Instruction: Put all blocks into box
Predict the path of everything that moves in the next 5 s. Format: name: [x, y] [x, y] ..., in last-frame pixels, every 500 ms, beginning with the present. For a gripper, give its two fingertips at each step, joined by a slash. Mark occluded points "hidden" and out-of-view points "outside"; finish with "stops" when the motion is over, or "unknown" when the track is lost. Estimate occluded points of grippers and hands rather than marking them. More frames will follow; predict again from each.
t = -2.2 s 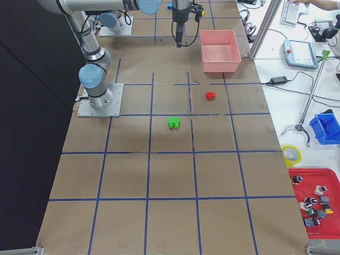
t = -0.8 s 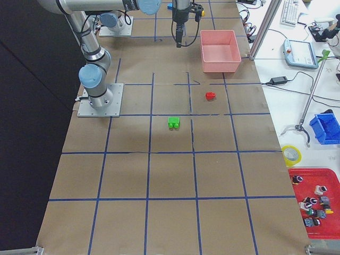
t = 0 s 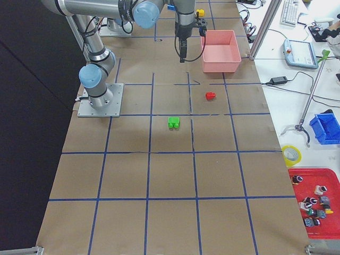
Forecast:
robot's left gripper: outside outside outside outside [180, 2]/[176, 7] [179, 5]/[174, 9] [178, 7]/[174, 11] [177, 7]/[173, 10] [176, 8]/[174, 10] [178, 3]/[176, 6] outside
robot's right gripper: [181, 51]/[182, 63] [178, 79]/[180, 92] [180, 95]/[182, 108] [177, 104]/[177, 117] [174, 112]/[174, 125] [174, 116]/[174, 129] [173, 116]/[173, 129] [172, 117]/[172, 129] [172, 117]/[171, 130] stops

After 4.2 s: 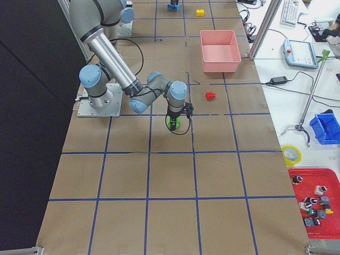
green block: [174, 123] [177, 120] [180, 118] [183, 115] [196, 100] [209, 84] [218, 69] [220, 54] [220, 44] [218, 46] [216, 49]
blue block: [173, 7] hidden hidden hidden hidden hidden hidden hidden [216, 50] stops
robot's left gripper: [177, 8]/[174, 10] outside/[178, 2] outside outside [213, 14]/[216, 18] [219, 31]/[221, 35] [220, 31]/[223, 36] [219, 16]/[223, 23] outside/[220, 5] outside outside/[209, 1]
robot's right gripper: [172, 117]/[171, 130] [172, 117]/[171, 129] [173, 119]/[173, 128] [180, 113]/[181, 121] [194, 98]/[194, 107] [210, 81]/[210, 90] [219, 65]/[218, 74] [221, 49]/[218, 57] [218, 37]/[215, 44] [217, 33]/[214, 40] [220, 31]/[214, 42]

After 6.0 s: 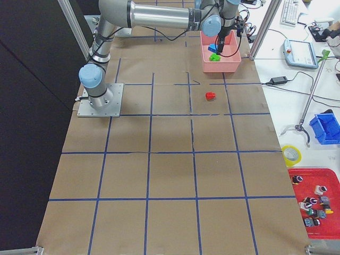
red block: [210, 96] [210, 96] [210, 96] [210, 96] [210, 96] [210, 96] [214, 93] [220, 88] [223, 79] [220, 63] [217, 46]
yellow block: hidden [200, 13] hidden hidden hidden [216, 11] hidden hidden hidden hidden [216, 47]
robot's left gripper: [200, 11]/[201, 16] [198, 12]/[200, 17] [198, 13]/[199, 16] [199, 5]/[200, 8] outside [211, 3]/[213, 8] [215, 25]/[218, 30] [217, 34]/[220, 39] [218, 20]/[222, 27] outside/[209, 1] outside
robot's right gripper: [219, 43]/[218, 55] [215, 60]/[216, 71] [211, 73]/[212, 84] [210, 82]/[211, 93] [210, 87]/[211, 98] [208, 90]/[208, 101] [207, 94]/[208, 99] [212, 92]/[212, 96] [221, 80]/[221, 84] [218, 62]/[218, 66] [214, 44]/[212, 48]

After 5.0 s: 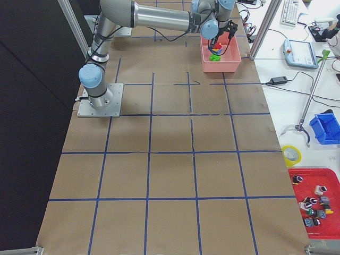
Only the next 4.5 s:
red block: [217, 46] [217, 39] [212, 44] [208, 49] [205, 52] stops
robot's right gripper: [214, 44]/[212, 48] [213, 37]/[211, 41] [214, 34]/[209, 44] [214, 34]/[210, 45] [207, 34]/[207, 45] [186, 30]/[186, 40] [177, 36]/[176, 46] [176, 38]/[176, 49] stops

